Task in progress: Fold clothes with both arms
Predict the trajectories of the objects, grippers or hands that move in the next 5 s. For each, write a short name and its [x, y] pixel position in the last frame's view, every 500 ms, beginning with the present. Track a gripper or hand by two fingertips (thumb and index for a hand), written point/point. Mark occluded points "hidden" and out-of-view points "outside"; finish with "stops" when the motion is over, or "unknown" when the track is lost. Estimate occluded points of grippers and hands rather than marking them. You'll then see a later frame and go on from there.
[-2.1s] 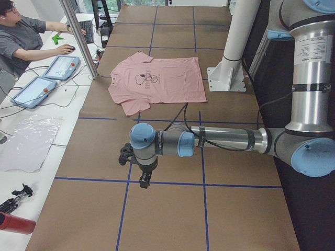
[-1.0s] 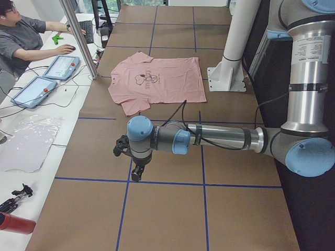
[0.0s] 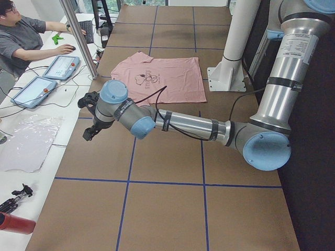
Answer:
hand on the left: [81, 34]/[86, 33] [81, 34]/[86, 33] [81, 34]/[86, 33] [81, 34]/[86, 33] [81, 34]/[86, 33] [81, 34]/[86, 33] [81, 34]/[86, 33] [81, 34]/[86, 33] [45, 17]/[47, 15] [20, 11]/[18, 7] [14, 18]/[10, 14]
hand on the right: [69, 46]/[75, 48] [69, 46]/[75, 48] [69, 46]/[75, 48] [69, 46]/[75, 48] [69, 46]/[75, 48] [69, 46]/[75, 48] [69, 46]/[75, 48] [69, 46]/[75, 48] [62, 40]/[66, 42] [58, 38]/[61, 40] [61, 41]/[63, 43]
robot's left gripper: [90, 139]/[106, 127] [89, 122]/[103, 110] [95, 116]/[108, 106] [96, 113]/[109, 103] stops
robot's right gripper: [144, 5]/[143, 0] [138, 14]/[137, 9] [134, 36]/[134, 31] [138, 50]/[138, 45] [140, 53]/[140, 49] [139, 53]/[140, 50] [139, 54]/[140, 51] [140, 53]/[140, 52] [137, 53]/[137, 53] [136, 57]/[136, 57] [137, 63]/[137, 63]

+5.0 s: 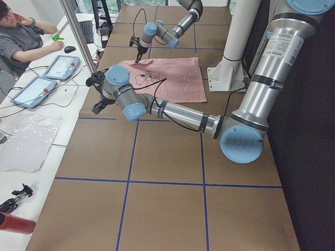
robot's left gripper: [98, 112]/[110, 101] [101, 113]/[113, 102] [112, 112]/[120, 101] [123, 113]/[126, 104] [124, 118]/[126, 111] [123, 119]/[125, 113] [126, 118]/[128, 112] [128, 114]/[128, 113] [129, 106]/[129, 106] [128, 91]/[128, 91] [129, 85]/[129, 85]
robot's right gripper: [137, 63]/[137, 63] [135, 63]/[136, 58] [130, 45]/[130, 39] [133, 27]/[131, 23] stops

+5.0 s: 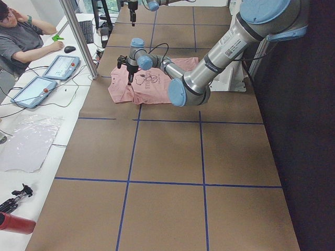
robot's left gripper: [129, 85]/[129, 85] [131, 86]/[131, 84] [133, 87]/[136, 79] [147, 85]/[151, 75] [173, 86]/[175, 74] [199, 92]/[198, 82] [207, 100]/[205, 92] [207, 102]/[205, 96] [204, 102]/[203, 98] stops
robot's right gripper: [134, 27]/[132, 22] [134, 27]/[132, 23] [134, 28]/[133, 23] [146, 37]/[147, 33] [176, 43]/[177, 39] [193, 50]/[194, 47] [196, 51]/[197, 48] stops

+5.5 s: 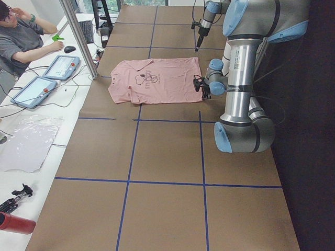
robot's left gripper: [203, 100]/[203, 98] [203, 100]/[203, 98] [203, 100]/[203, 100] [204, 99]/[203, 98] [203, 97]/[203, 97] [203, 97]/[203, 96] [203, 97]/[203, 96] [203, 96]/[203, 96] [203, 91]/[203, 90] [203, 68]/[203, 68] [193, 61]/[193, 61]
robot's right gripper: [196, 51]/[197, 48] [196, 52]/[197, 48] [197, 52]/[198, 48] [196, 57]/[197, 53] [195, 60]/[196, 56] [195, 60]/[196, 57] [195, 60]/[196, 58] [195, 59]/[195, 59] [195, 54]/[195, 54] [197, 41]/[197, 41] [192, 36]/[192, 36]

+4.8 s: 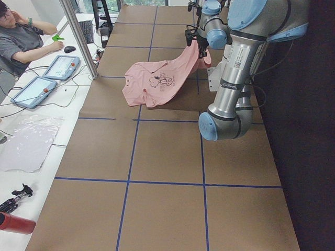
pink printed T-shirt: [163, 78] [156, 83] [153, 85] [150, 87] [149, 87] stops
robot's left gripper: [200, 58]/[200, 58] [175, 69]/[175, 68] [150, 81]/[150, 80] [134, 90]/[134, 90] [125, 102]/[125, 102] [122, 104]/[126, 96] [140, 104]/[143, 94] [161, 107]/[161, 99] [166, 107]/[167, 100] [167, 109]/[167, 102] [167, 108]/[167, 103]
robot's right gripper: [197, 35]/[197, 35] [178, 42]/[178, 42] [156, 46]/[156, 46] [142, 53]/[142, 53] [135, 59]/[135, 58] [131, 58]/[133, 52] [131, 55]/[133, 48] stops

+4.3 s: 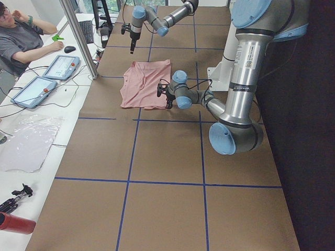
pink printed T-shirt: [147, 86] [147, 86] [147, 86] [146, 88] [143, 91] [136, 95] [133, 97] [129, 99] stops
robot's left gripper: [167, 108]/[167, 101] [167, 109]/[167, 102] [167, 107]/[168, 104] [168, 105]/[168, 105] [152, 113]/[152, 113] [116, 117]/[116, 117] [97, 118]/[97, 118] [93, 121]/[101, 113] [94, 120]/[103, 111] stops
robot's right gripper: [132, 54]/[134, 47] [132, 54]/[134, 47] [134, 53]/[135, 47] [134, 53]/[136, 46] [134, 53]/[136, 46] [134, 53]/[136, 47] [134, 53]/[136, 47] [137, 60]/[140, 54] [142, 73]/[146, 68] [147, 79]/[150, 74] [149, 80]/[151, 76]

